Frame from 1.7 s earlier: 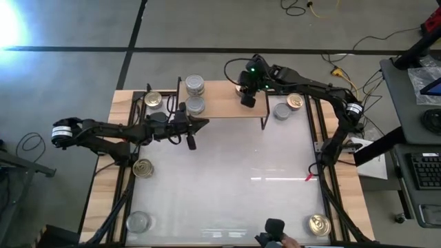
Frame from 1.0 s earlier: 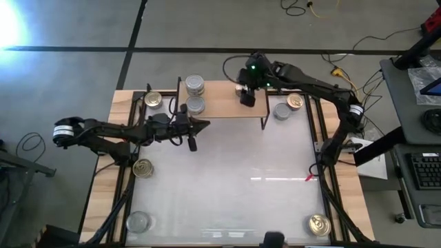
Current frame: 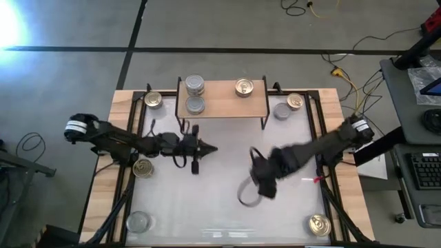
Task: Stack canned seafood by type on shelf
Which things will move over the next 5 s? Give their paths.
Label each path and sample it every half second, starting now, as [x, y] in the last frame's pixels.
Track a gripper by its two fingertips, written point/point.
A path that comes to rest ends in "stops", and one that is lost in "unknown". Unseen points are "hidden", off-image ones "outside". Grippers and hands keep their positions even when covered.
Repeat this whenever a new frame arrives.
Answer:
gold pull-tab can: [319, 225] [319, 225] hidden [314, 227] [286, 212] [266, 196] hidden [247, 185] [247, 185] [243, 184] [238, 182]
robot's left gripper: [218, 150]/[218, 150] [213, 192]/[213, 192] [201, 212]/[201, 212] [196, 216]/[196, 216] [199, 201]/[199, 201] [207, 187]/[207, 187] [215, 171]/[215, 171] [216, 160]/[216, 161] [215, 158]/[215, 158] [215, 158]/[215, 158] [217, 166]/[217, 166]
robot's right gripper: [266, 181]/[269, 172] [300, 211]/[307, 205] [313, 224]/[320, 222] [314, 227]/[315, 226] [265, 197]/[266, 197] [248, 201]/[249, 201] [271, 197]/[271, 197] [242, 170]/[243, 170] [262, 188]/[262, 187] [252, 183]/[252, 183] [247, 171]/[247, 171]

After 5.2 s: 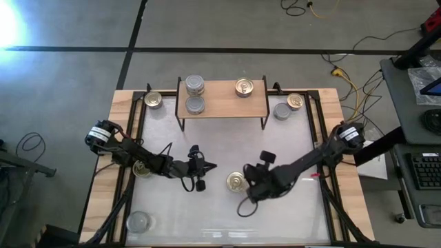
gold pull-tab can: [236, 182] [236, 182] [236, 182] [237, 180] [237, 178] [237, 177] [234, 174] [238, 156] [242, 124] [243, 109] [244, 107]
robot's left gripper: [217, 166]/[217, 166] [219, 166]/[219, 166] [218, 173]/[218, 173] [216, 177]/[217, 177] [226, 177]/[226, 177] [228, 177]/[228, 177] [228, 173]/[228, 173] [224, 168]/[224, 168] [226, 156]/[226, 156] [230, 124]/[230, 124] [244, 107]/[244, 107]
robot's right gripper: [253, 169]/[253, 169] [249, 182]/[252, 175] [247, 188]/[253, 173] [239, 193]/[243, 176] [233, 187]/[238, 170] [232, 184]/[237, 168] [227, 181]/[233, 165] [234, 171]/[238, 154] [234, 125]/[244, 111] [236, 114]/[247, 102] [236, 113]/[248, 102]

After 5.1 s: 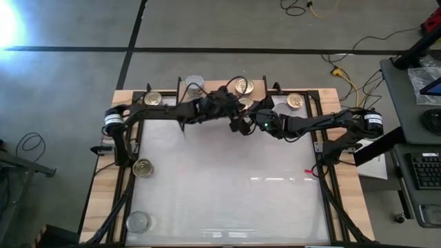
robot's left gripper: [245, 106]/[245, 106] [245, 106]/[245, 106] [241, 104]/[241, 105] [238, 103]/[238, 103] [237, 104]/[237, 104] [240, 102]/[240, 102] [243, 103]/[243, 103] [233, 92]/[233, 92] [241, 102]/[241, 102] [240, 100]/[240, 100] [243, 103]/[243, 103]

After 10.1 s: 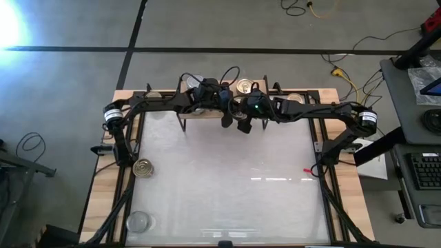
robot's left gripper: [242, 106]/[242, 106] [240, 105]/[240, 105] [240, 104]/[240, 104] [238, 104]/[238, 104] [237, 104]/[237, 104] [236, 104]/[236, 104] [238, 102]/[238, 102] [237, 102]/[237, 102] [222, 131]/[222, 131] [217, 144]/[217, 144] [218, 144]/[218, 144]
robot's right gripper: [234, 118]/[240, 102] [236, 119]/[242, 103] [234, 117]/[242, 103] [231, 116]/[239, 102] [232, 118]/[240, 104] [235, 121]/[243, 107] [244, 122]/[251, 107] [244, 107]/[253, 91] [238, 108]/[242, 100] [244, 106]/[247, 101] [246, 105]/[247, 102]

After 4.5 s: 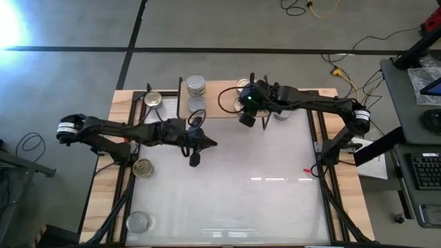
robot's left gripper: [217, 144]/[217, 144] [218, 144]/[218, 144] [218, 144]/[218, 144] [218, 146]/[218, 146] [218, 146]/[218, 146] [218, 146]/[218, 146] [218, 146]/[218, 146] [218, 147]/[218, 147] [218, 149]/[218, 149] [218, 152]/[218, 152] [217, 157]/[217, 157]
robot's right gripper: [244, 106]/[247, 101] [246, 105]/[247, 102] [246, 103]/[248, 98] [247, 104]/[249, 99] [246, 105]/[249, 100] [250, 100]/[253, 94] [295, 93]/[297, 92] [305, 111]/[307, 111] [298, 98]/[300, 99] [294, 99]/[295, 100] [302, 111]/[303, 112]

